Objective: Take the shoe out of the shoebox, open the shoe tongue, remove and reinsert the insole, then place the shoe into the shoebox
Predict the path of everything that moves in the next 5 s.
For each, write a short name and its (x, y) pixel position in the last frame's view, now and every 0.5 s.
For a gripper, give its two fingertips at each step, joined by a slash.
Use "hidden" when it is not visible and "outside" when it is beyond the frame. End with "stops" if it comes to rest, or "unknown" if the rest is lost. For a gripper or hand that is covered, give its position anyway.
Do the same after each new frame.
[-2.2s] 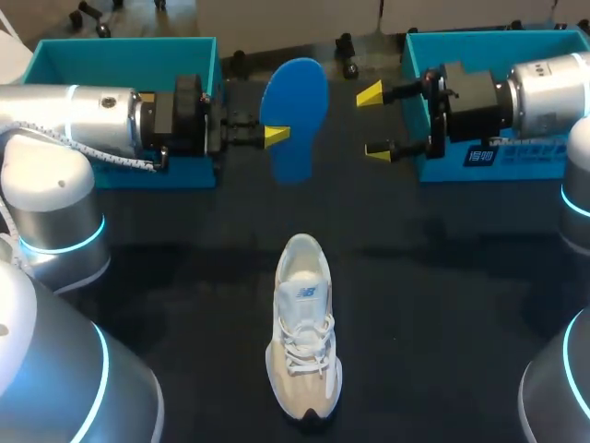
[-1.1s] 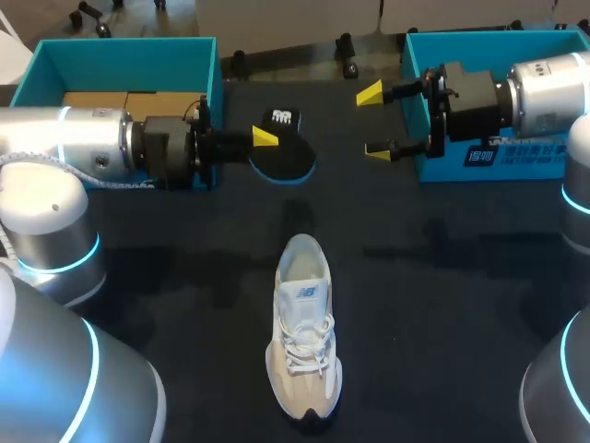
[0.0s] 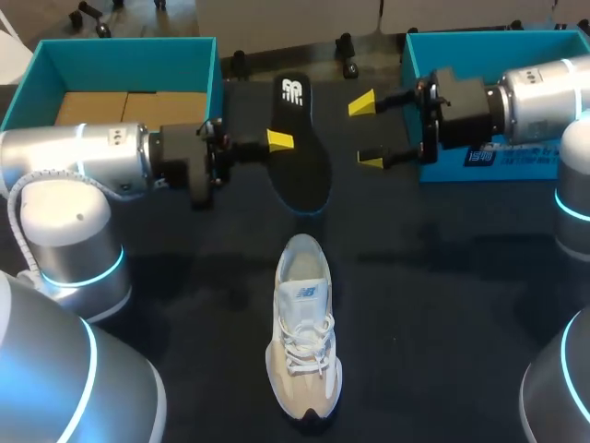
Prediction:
black and blue insole: (300, 148) (307, 141) (308, 140) (308, 140) (308, 140) (308, 140) (308, 140) (308, 141) (309, 143) (317, 142) (322, 138)
robot's left gripper: (293, 143)/(293, 145) (301, 139)/(301, 141) (302, 138)/(302, 140) (302, 137)/(302, 139) (302, 137)/(302, 139) (302, 137)/(302, 139) (302, 137)/(302, 139) (302, 137)/(302, 139) (300, 135)/(300, 146) (273, 137)/(260, 177) (260, 144)/(239, 182)
robot's right gripper: (348, 115)/(356, 156) (326, 129)/(335, 165) (315, 148)/(320, 164) (306, 146)/(311, 159) (303, 154)/(306, 164) (303, 156)/(305, 161) (304, 155)/(305, 161) (306, 159)/(306, 160) (306, 159)/(307, 160) (316, 162)/(316, 163) (320, 158)/(321, 159)

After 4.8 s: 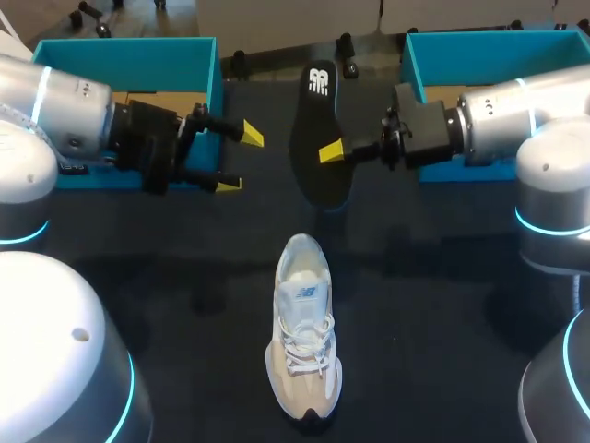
black and blue insole: (321, 138) (323, 138) (324, 142) (325, 146) (325, 150) (325, 160) (321, 166) (315, 170) (308, 176) (304, 181) (301, 189)
robot's left gripper: (261, 143)/(241, 181) (257, 152)/(233, 192) (256, 193)/(224, 237) (259, 198)/(229, 242) (250, 217)/(224, 260) (245, 239)/(228, 280) (249, 238)/(232, 278) (245, 257)/(231, 298) (246, 263)/(234, 303) stops
robot's right gripper: (320, 158)/(321, 159) (322, 158)/(322, 159) (326, 175)/(327, 176) (326, 179)/(326, 180) (325, 186)/(326, 186) (323, 193)/(323, 193) (321, 194)/(321, 194) (310, 203)/(310, 203) (301, 211)/(301, 211) (298, 214)/(299, 214) (292, 222)/(292, 221)

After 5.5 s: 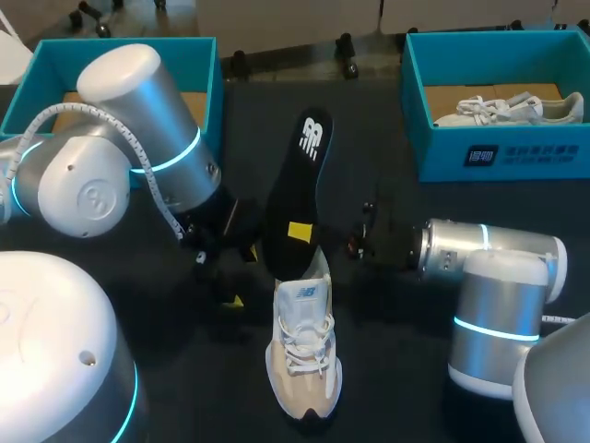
black and blue insole: (297, 197) (296, 204) (297, 222) (295, 225) (296, 220) (299, 209) (302, 199) (304, 196) (304, 200) (303, 210) (301, 221)
robot's right gripper: (289, 230)/(289, 230) (289, 237)/(289, 237) (288, 250)/(288, 249) (286, 257)/(286, 257) (287, 239)/(287, 239) (295, 225)/(296, 224) (297, 224)/(298, 224) (301, 227)/(301, 227) (301, 232)/(301, 231) (299, 241)/(300, 240) (299, 254)/(299, 254)

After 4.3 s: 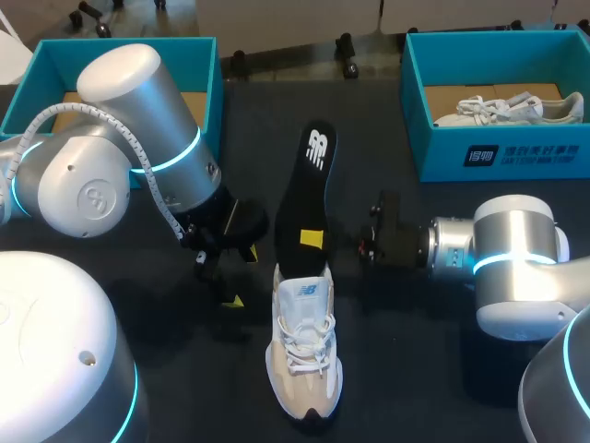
black and blue insole: (304, 205) (301, 217) (301, 228) (300, 238) (299, 245) (298, 243) (297, 238) (297, 236) (299, 240) (300, 244) (299, 253)
robot's right gripper: (301, 237)/(301, 237) (299, 249)/(299, 249) (298, 260)/(298, 260) (297, 270)/(297, 270) (295, 279)/(296, 278) (293, 278)/(293, 277) (287, 272)/(288, 270) (285, 265)/(286, 264) (285, 256)/(286, 254) (289, 254)/(289, 254) (288, 272)/(288, 272)

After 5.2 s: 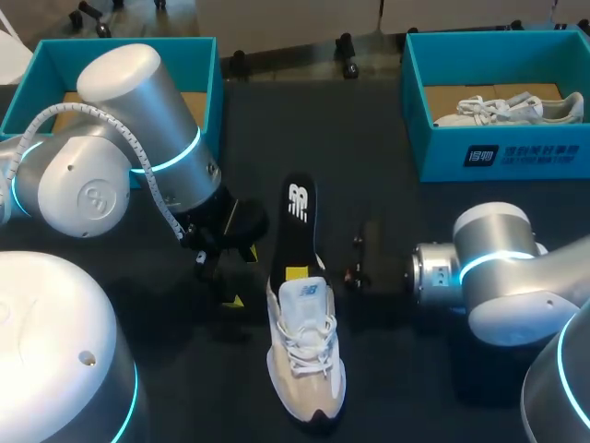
black and blue insole: (298, 258) (297, 259) (298, 258) (300, 258) (300, 267) (299, 275) (300, 278) (301, 277) (301, 278) (301, 288) (300, 298)
robot's right gripper: (285, 276)/(286, 276) (283, 278)/(284, 277) (278, 265)/(280, 263) (280, 254)/(281, 254) (283, 262)/(283, 262) (280, 276)/(280, 276) (277, 268)/(279, 266) (279, 259)/(282, 256) (285, 254)/(285, 254) (285, 263)/(285, 263) (283, 275)/(284, 275)

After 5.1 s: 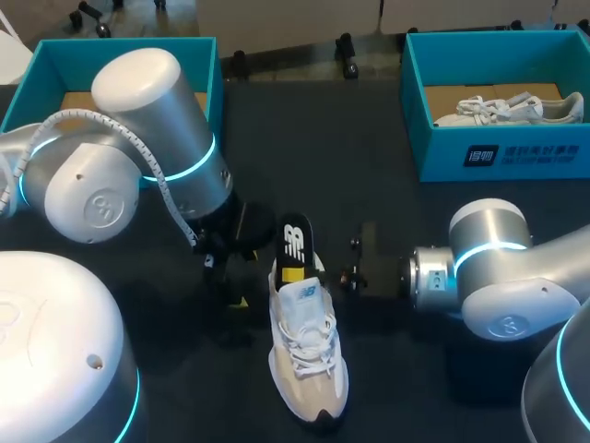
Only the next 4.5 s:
black and blue insole: (300, 300) (300, 299) (301, 299) (302, 307) (303, 317) (303, 317) (304, 318) (306, 318) (305, 328) (305, 327)
robot's right gripper: (282, 276)/(282, 276) (273, 266)/(276, 263) (281, 257)/(284, 255) (285, 257)/(285, 256) (282, 278)/(282, 278) (276, 272)/(278, 270) (276, 260)/(279, 257) (285, 260)/(285, 259) (281, 275)/(281, 276) (276, 272)/(279, 270)

